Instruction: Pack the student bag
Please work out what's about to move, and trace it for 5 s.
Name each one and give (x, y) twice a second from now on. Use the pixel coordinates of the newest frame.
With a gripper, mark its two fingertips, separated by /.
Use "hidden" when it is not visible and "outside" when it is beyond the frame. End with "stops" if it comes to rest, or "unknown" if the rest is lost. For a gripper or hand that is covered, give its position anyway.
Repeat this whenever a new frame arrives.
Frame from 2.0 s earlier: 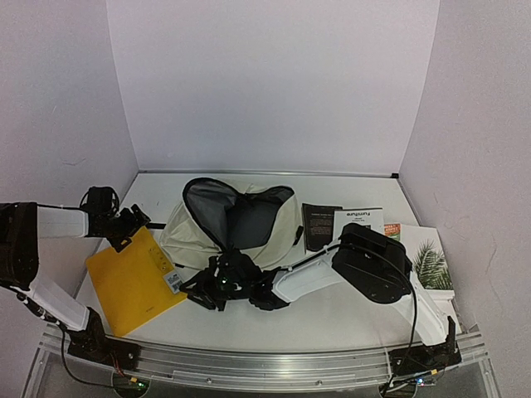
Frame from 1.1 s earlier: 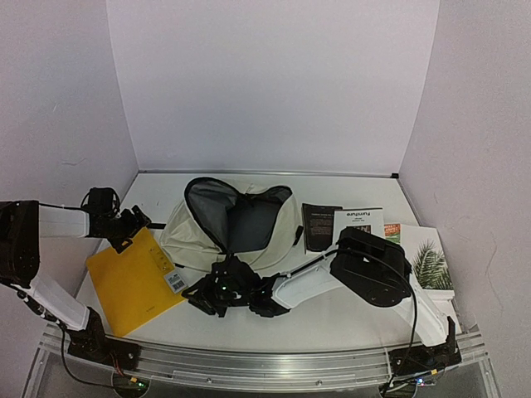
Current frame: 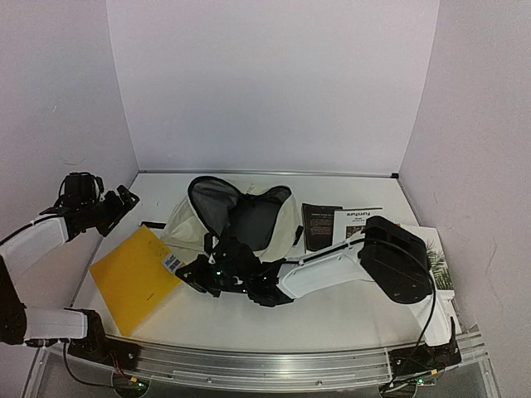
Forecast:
yellow folder: (138, 279) (168, 248) (215, 230) (229, 237) (230, 248) (229, 249) (228, 255) (226, 261) (226, 262) (228, 262) (230, 264)
left gripper: (139, 200)/(121, 186) (150, 176)/(145, 172) (189, 175)/(189, 173) (214, 191)/(212, 186) (222, 203)/(220, 199) (221, 210)/(221, 206) (222, 214)/(222, 211) stops
right gripper: (175, 272)/(178, 275) (191, 230)/(193, 233) (246, 191)/(248, 194) (260, 194)/(261, 197) (264, 201)/(266, 204) (265, 199)/(268, 202) (265, 202)/(268, 206) (265, 206)/(267, 209) (268, 206)/(271, 209) (276, 203)/(279, 206) (283, 201)/(286, 204)

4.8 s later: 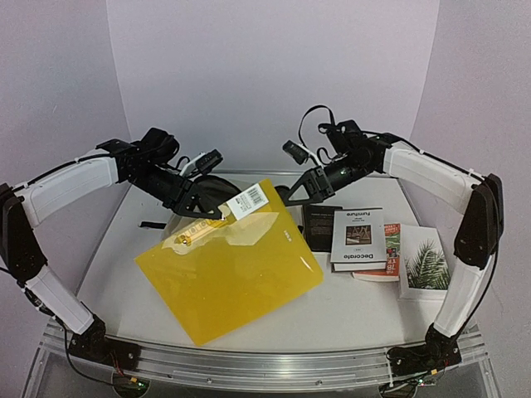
yellow folder: (230, 264) (231, 264) (235, 259) (238, 259) (262, 225) (291, 183) (300, 180) (297, 203) (283, 205) (268, 208) (251, 214)
left gripper: (222, 217)/(222, 214) (224, 218)/(224, 215) (227, 213)/(227, 209) (229, 206)/(229, 201) (222, 198)/(218, 188) (213, 189)/(203, 175) (211, 178)/(203, 167) (213, 164)/(212, 161) (216, 163)/(215, 160) (219, 161)/(218, 158) (224, 160)/(223, 157)
right gripper: (284, 201)/(286, 205) (283, 200)/(286, 203) (274, 212)/(277, 215) (271, 217)/(273, 221) (294, 191)/(297, 194) (323, 156)/(326, 159) (335, 157)/(337, 160) (334, 182)/(337, 185) (320, 186)/(322, 189) (305, 190)/(307, 192) (288, 197)/(290, 200)

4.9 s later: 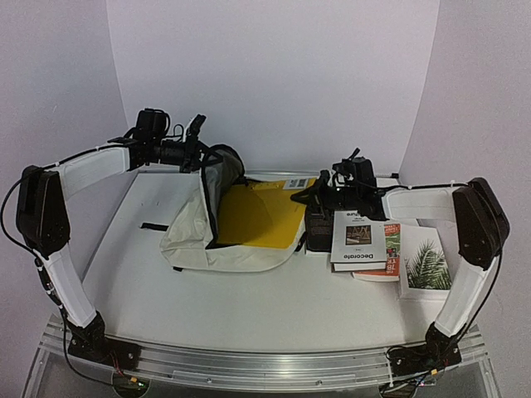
yellow folder: (253, 214) (241, 214) (234, 215) (233, 218) (243, 222) (243, 222) (243, 222) (242, 220) (235, 221) stops
left gripper: (223, 160)/(222, 157) (232, 163)/(230, 160) (236, 164)/(235, 161) (237, 164)/(236, 161) (238, 165)/(236, 162) (238, 165)/(236, 162) (234, 164)/(232, 160) (215, 156)/(213, 153) (206, 153)/(204, 149) (211, 159)/(209, 156) (211, 166)/(210, 163)
right gripper: (290, 197)/(293, 200) (271, 197)/(274, 200) (260, 198)/(263, 202) (257, 200)/(261, 204) (286, 150)/(279, 170) (290, 177)/(282, 196) (293, 200)/(286, 217) (296, 206)/(293, 213) (281, 214)/(280, 219) (268, 207)/(269, 212) (264, 201)/(265, 205)

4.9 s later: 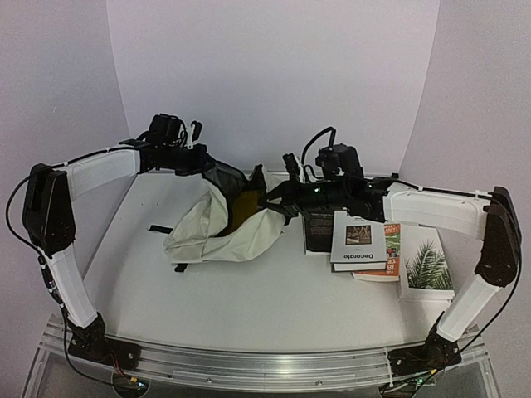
yellow folder: (231, 220) (237, 216) (239, 217) (239, 220) (240, 221) (240, 221) (240, 221) (241, 222) (246, 228) (251, 234) (251, 234)
cream backpack: (224, 215) (232, 215) (235, 217) (235, 219) (235, 220) (235, 221) (235, 221) (236, 222) (240, 228) (242, 233) (242, 234)
left gripper: (215, 165)/(213, 162) (188, 173)/(187, 170) (183, 177)/(181, 174) (188, 172)/(182, 164) (198, 165)/(184, 149) (262, 180)/(249, 166) (279, 215)/(271, 201) (281, 224)/(277, 214) (278, 225)/(275, 219) (278, 225)/(276, 220) (274, 226)/(272, 221)
right gripper: (259, 201)/(261, 205) (295, 200)/(295, 205) (307, 200)/(306, 206) (303, 202)/(302, 207) (304, 202)/(303, 207) (304, 202)/(303, 207) (304, 202)/(303, 207) (304, 202)/(303, 207) (301, 203)/(300, 208) (290, 204)/(292, 212) (277, 217)/(281, 232)

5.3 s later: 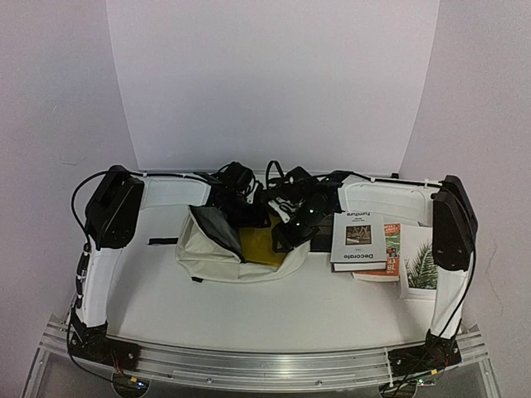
white Decorate Furniture book: (358, 239) (358, 239) (358, 239) (358, 239) (358, 239) (358, 239) (358, 239) (358, 239) (358, 239) (356, 239) (343, 238)
left gripper: (270, 226)/(267, 221) (269, 225)/(267, 220) (268, 225)/(265, 220) (266, 225)/(264, 220) (267, 212)/(260, 197) (251, 208)/(242, 191) (233, 204)/(223, 186) (216, 200)/(204, 180) (208, 204)/(197, 184) (198, 212)/(188, 193) (197, 221)/(190, 205)
right gripper: (273, 232)/(275, 251) (274, 246)/(277, 266) (273, 251)/(275, 274) (273, 241)/(270, 264) (274, 212)/(267, 231) (304, 216)/(308, 233) (337, 219)/(351, 237) (370, 223)/(395, 240) (366, 226)/(390, 242) (360, 228)/(384, 245) (351, 230)/(372, 246)

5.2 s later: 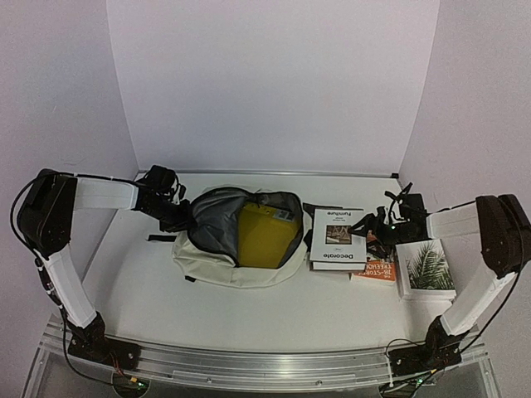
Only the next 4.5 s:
yellow folder: (251, 235) (252, 235) (253, 235) (253, 235) (253, 235) (252, 235) (251, 234) (251, 233) (240, 228) (238, 227)
cream backpack: (241, 236) (243, 236) (243, 236) (243, 236) (242, 235) (242, 232) (241, 231) (241, 230) (232, 224) (229, 221)
white Decorate Furniture book: (339, 238) (333, 235) (334, 231) (339, 213) (346, 187) (311, 193) (289, 224) (266, 216) (248, 215) (242, 219)
left gripper: (197, 225)/(191, 210) (198, 224)/(194, 217) (200, 223)/(197, 220) (200, 216)/(198, 212) (201, 205)/(199, 201) (207, 187)/(205, 183) (214, 174)/(213, 171) (220, 172)/(218, 168) (221, 166)/(219, 163) (223, 162)/(222, 159)
right gripper: (348, 231)/(367, 247) (344, 227)/(359, 242) (342, 223)/(353, 233) (348, 205)/(354, 212) (355, 178)/(359, 183) (320, 181)/(323, 186) (294, 209)/(298, 213) (273, 204)/(276, 209) (252, 206)/(255, 210) (243, 215)/(250, 222)

